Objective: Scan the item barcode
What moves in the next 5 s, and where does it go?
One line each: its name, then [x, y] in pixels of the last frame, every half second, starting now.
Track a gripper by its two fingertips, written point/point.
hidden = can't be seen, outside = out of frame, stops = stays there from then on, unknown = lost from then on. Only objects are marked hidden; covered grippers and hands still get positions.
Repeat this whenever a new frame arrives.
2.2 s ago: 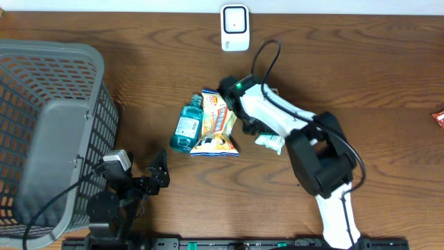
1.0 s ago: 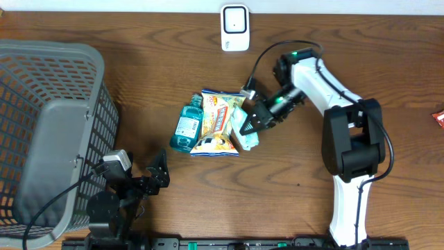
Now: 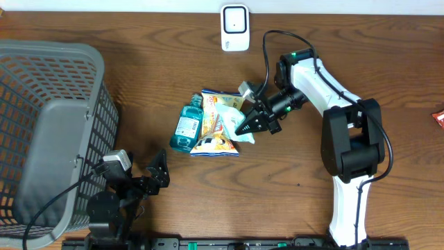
mint green wipes packet: [234, 124] [232, 93] hidden hidden [272, 22] [366, 56] [389, 80] [390, 89] stops
yellow snack bag: [219, 123] [219, 123] [219, 123] [219, 123] [219, 123] [219, 123] [219, 123] [219, 123] [219, 123] [219, 123] [229, 131]
robot's right gripper: [236, 132]/[236, 132] [240, 65]/[240, 65] [256, 28]/[256, 28] [257, 19]/[257, 19] [260, 20]/[260, 20] [363, 66]/[363, 66] [390, 82]/[413, 96] [357, 44]/[384, 66] [258, 69]/[274, 76] [207, 94]/[230, 92] [215, 128]/[229, 124]

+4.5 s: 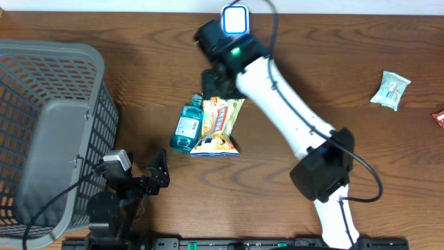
yellow snack bag: [219, 123] [229, 131] [254, 131] [268, 128] [278, 130] [253, 137] [237, 138] [233, 135] [261, 78] hidden hidden
robot's right gripper: [207, 94]/[230, 92] [215, 128]/[229, 124] [259, 112]/[277, 106] [238, 127]/[268, 122] [260, 132]/[278, 130] [250, 136]/[251, 136] [237, 144]/[237, 144] [236, 142]/[236, 142] [259, 75]/[259, 75] [277, 17]/[277, 17] [272, 48]/[272, 48]

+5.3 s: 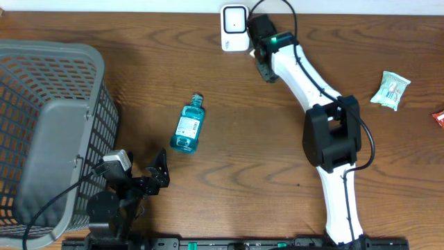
yellow snack bag: [277, 64] [278, 63] [281, 62] [271, 45] [262, 28] [253, 11] [257, 12] [253, 17] [299, 17] [393, 21] [414, 55]
robot's right gripper: [271, 72]/[290, 61] [283, 72]/[308, 61] [293, 79]/[293, 79] [270, 84]/[270, 84] [283, 37]/[283, 37] [275, 22]/[275, 22] [282, 14]/[282, 14] [266, 34]/[266, 34] [318, 20]/[318, 20] [430, 45]/[431, 44] outside

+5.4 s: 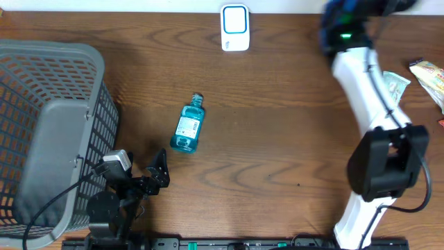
teal mouthwash bottle: [188, 125] [188, 125] [188, 125] [198, 126] [239, 126] [250, 126] [248, 125] stops
robot's right gripper: outside [222, 74]/[254, 67] [186, 93]/[211, 93] [200, 108]/[211, 108] [240, 93]/[259, 82] [224, 108]/[254, 94] [238, 123]/[261, 111] [245, 131]/[260, 124] [246, 137]/[256, 135] [235, 127]/[255, 127] [230, 117]/[261, 118]

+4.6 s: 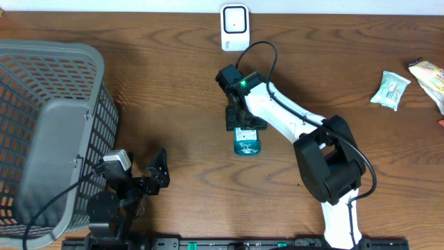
teal mouthwash bottle: [246, 127] [246, 127] [246, 128] [245, 130] [244, 133] [243, 136] [241, 141] [241, 144] [241, 144] [246, 143] [255, 141]
robot's right gripper: [235, 126]/[256, 126] [232, 112]/[262, 114] [235, 112]/[258, 115] [238, 121]/[244, 121] [244, 121]/[250, 119] [239, 120]/[243, 117] [228, 130]/[242, 122] [233, 146]/[247, 124] [235, 137]/[238, 132] [209, 169]/[212, 161] [210, 148]/[216, 136]

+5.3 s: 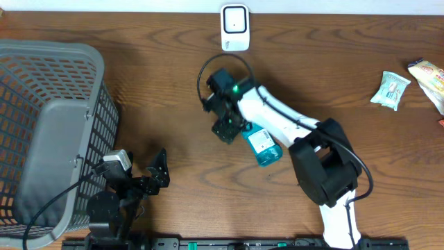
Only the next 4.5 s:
teal mouthwash bottle: [260, 140] [260, 139] [258, 140] [241, 141] [213, 143] [197, 144] [197, 144] [201, 146] [211, 148] [221, 151]
robot's right gripper: [221, 138]/[238, 121] [238, 116]/[265, 109] [244, 128]/[262, 125] [253, 132]/[253, 132] [251, 130]/[264, 127] [223, 137]/[226, 136] [174, 138]/[179, 135] [180, 146]/[181, 146] [233, 112]/[233, 112] [246, 140]/[246, 140]

